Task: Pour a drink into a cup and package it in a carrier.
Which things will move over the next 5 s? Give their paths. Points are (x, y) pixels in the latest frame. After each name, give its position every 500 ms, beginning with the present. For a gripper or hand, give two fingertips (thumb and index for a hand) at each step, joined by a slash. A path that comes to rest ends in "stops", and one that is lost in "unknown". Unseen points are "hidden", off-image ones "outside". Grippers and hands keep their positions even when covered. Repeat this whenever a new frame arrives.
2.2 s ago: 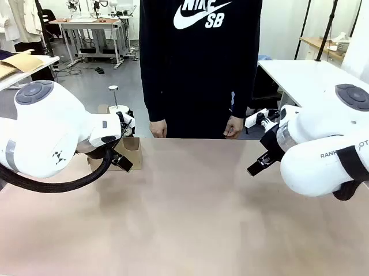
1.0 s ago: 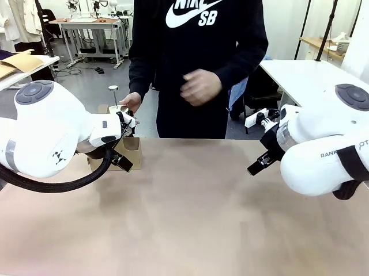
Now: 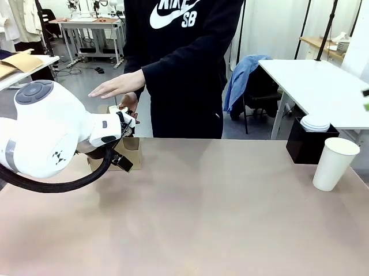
glass French press: (121, 123) (121, 123) (121, 124) (121, 124) (121, 125) (121, 125) (122, 124) (123, 121) (125, 117) (133, 99) (141, 88)
white paper cup: (334, 164) (334, 164) (334, 164) (334, 164) (334, 164) (334, 164) (334, 164) (333, 164) (332, 164) (332, 164) (330, 157)
right gripper: (365, 108)/(362, 94) outside outside outside outside outside (352, 171)/(346, 151) (341, 171)/(338, 153) (330, 171)/(330, 154) (326, 168)/(329, 154) (321, 159)/(325, 148)
hand on the left: (119, 106)/(127, 113) (119, 106)/(127, 113) (120, 107)/(127, 113) (120, 107)/(127, 113) (120, 107)/(127, 114) (121, 108)/(127, 114) (121, 107)/(127, 113) (121, 104)/(127, 111) (121, 102)/(127, 109) (125, 78)/(127, 88) (132, 64)/(130, 75)
hand on the right: (102, 97)/(89, 95) (103, 99)/(93, 97) (106, 102)/(94, 100) (109, 105)/(96, 103) (111, 106)/(99, 103) (114, 108)/(103, 104) (116, 107)/(105, 103) (118, 103)/(106, 98) (119, 98)/(107, 94) (129, 76)/(118, 73) (139, 64)/(129, 61)

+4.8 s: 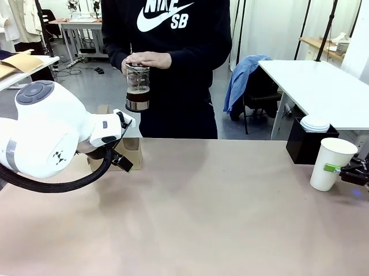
glass French press: (138, 87) (146, 89) (163, 85) (180, 81) (195, 80) (205, 85) (208, 97) (209, 98) stops
white paper cup: (332, 164) (327, 148) (294, 126) (262, 103) (243, 113) (229, 133) stops
right gripper: (324, 167)/(327, 155) (316, 148)/(321, 139) (283, 125)/(288, 117) (249, 101)/(256, 96) (231, 111)/(239, 106) (219, 132)/(227, 126) stops
hand on the left: (128, 64)/(127, 75) (137, 64)/(134, 75) (155, 61)/(151, 73) (172, 58)/(168, 71) (188, 61)/(185, 70) (205, 65)/(199, 73) (218, 77)/(210, 85) (223, 80)/(216, 86) stops
hand on the right: (135, 63)/(125, 60) (145, 65)/(134, 62) (163, 55)/(159, 58) (181, 44)/(183, 54) (195, 47)/(204, 54) (206, 54)/(221, 61) (214, 71)/(229, 83) (219, 73)/(233, 90) (219, 74)/(234, 92) stops

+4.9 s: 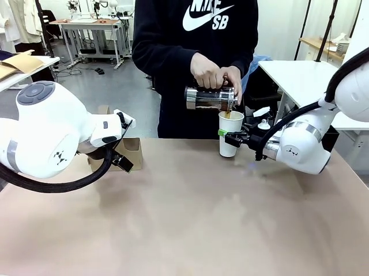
glass French press: (210, 98) (212, 103) (198, 97) (153, 107) (115, 122) (107, 126) stops
hand on the left: (227, 82)/(220, 87) (216, 81)/(210, 90) (192, 78)/(189, 89) (146, 89)/(147, 99) (116, 101)/(119, 110) (113, 106)/(115, 113) (128, 129)/(125, 134) (147, 138)/(142, 143) (161, 136)/(157, 141) (176, 135)/(173, 139) (209, 121)/(209, 146)
hand on the right: (221, 74)/(236, 94) (214, 72)/(234, 85) (194, 68)/(205, 72) (154, 81)/(150, 82) (120, 89)/(110, 99) (113, 95)/(105, 102) (184, 113)/(186, 117) (252, 108)/(261, 113) (295, 108)/(305, 116) (311, 108)/(323, 121) (242, 84)/(243, 91)

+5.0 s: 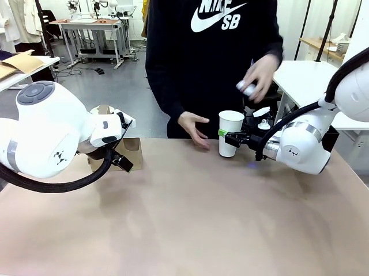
glass French press: (107, 126) (107, 126) (107, 126) (107, 126) (107, 126) (107, 126) (107, 126) (107, 126) (122, 122) (137, 117) (152, 113)
white plastic lid: (248, 89) (238, 104) (233, 114) (233, 116) stops
hand on the left: (209, 121)/(209, 146) (216, 121)/(216, 146) (221, 121)/(220, 145) (222, 122)/(219, 145) (222, 122)/(219, 145) (217, 126)/(218, 144) (208, 129)/(206, 141) (138, 135)/(134, 138) (143, 120)/(139, 125) (148, 105)/(144, 111) (153, 91)/(149, 98)
hand on the right: (242, 84)/(243, 91) (230, 104)/(237, 111) (219, 111)/(223, 119) (219, 112)/(224, 122) (218, 113)/(225, 125) (224, 107)/(229, 122) (239, 97)/(250, 106) (220, 118)/(222, 124) (220, 115)/(221, 120) (221, 112)/(220, 116) (222, 109)/(219, 112)

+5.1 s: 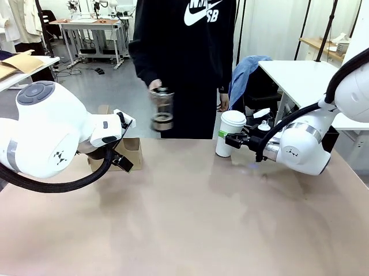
glass French press: (163, 110) (233, 94) (278, 88) (293, 75) (303, 52) (310, 63) (325, 71) (330, 74) stops
white paper cup: (229, 133) (229, 133) (231, 121) (236, 101) (248, 55) (252, 47) stops
white plastic lid: (234, 117) (234, 117) (235, 104) (240, 81) (253, 28) (258, 17) stops
left gripper: (125, 167)/(99, 160) (125, 167)/(99, 160) (125, 167)/(99, 160) (125, 167)/(99, 160) (125, 167)/(99, 160) (125, 167)/(99, 160) (125, 167)/(99, 160) (126, 164)/(100, 158) (113, 133)/(85, 126) (115, 115)/(87, 111) (120, 114)/(96, 113)
right gripper: (219, 133)/(227, 127) (219, 133)/(227, 127) (220, 121)/(229, 116) (227, 101)/(234, 97) (238, 56)/(245, 54) (242, 46)/(248, 45) stops
hand on the left: (160, 89)/(156, 95) (225, 82)/(223, 91) (270, 80)/(269, 87) (284, 65)/(283, 73) outside (302, 57)/(300, 64) (323, 65)/(321, 72) (327, 66)/(325, 74) (306, 71)/(303, 79) outside outside
hand on the right: (221, 109)/(218, 112) outside outside outside outside outside outside outside outside (254, 108)/(256, 112) (262, 106)/(265, 109)

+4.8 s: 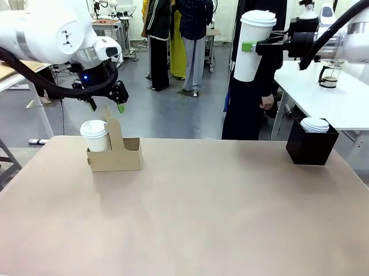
white paper cup: (253, 47) (253, 47) (253, 47) (253, 47) (253, 47) (253, 47) (253, 47) (253, 47) (253, 47) (253, 47) (247, 75)
white plastic lid: (259, 18) (259, 18) (259, 18) (259, 18) (259, 18) (259, 18) (259, 18) (259, 18) (259, 18) (259, 18) (254, 48)
brown cardboard cup carrier: (115, 148) (115, 148) (114, 148) (112, 149) (119, 145) (141, 152) (172, 179) (191, 197) stops
white lidded paper cup: (98, 142) (98, 142) (97, 141) (96, 140) (101, 137) (121, 142) (152, 169) (172, 188) stops
left gripper: (122, 113)/(94, 111) (117, 116)/(98, 115) (112, 118)/(103, 118) (109, 119)/(106, 119) (115, 114)/(111, 114) (136, 118)/(133, 118) (170, 147)/(166, 147) (192, 167)/(188, 167) (195, 166)/(188, 166) (198, 158)/(182, 158) (187, 134)/(154, 126)
right gripper: (242, 47)/(249, 46) (242, 47)/(249, 46) (242, 47)/(249, 46) (242, 47)/(249, 46) (242, 47)/(249, 46) (242, 47)/(249, 46) (242, 47)/(249, 46) (242, 47)/(249, 46) (242, 47)/(249, 46) (242, 47)/(249, 46) (239, 76)/(246, 73)
hand on the right: (261, 106)/(264, 109) (263, 105)/(267, 108) (265, 105)/(268, 107) (265, 104)/(268, 107) (260, 103)/(264, 105) (256, 100)/(259, 102) (258, 95)/(260, 98) (250, 97)/(251, 100) (239, 105)/(239, 108) (234, 114)/(234, 118) (243, 120)/(243, 124)

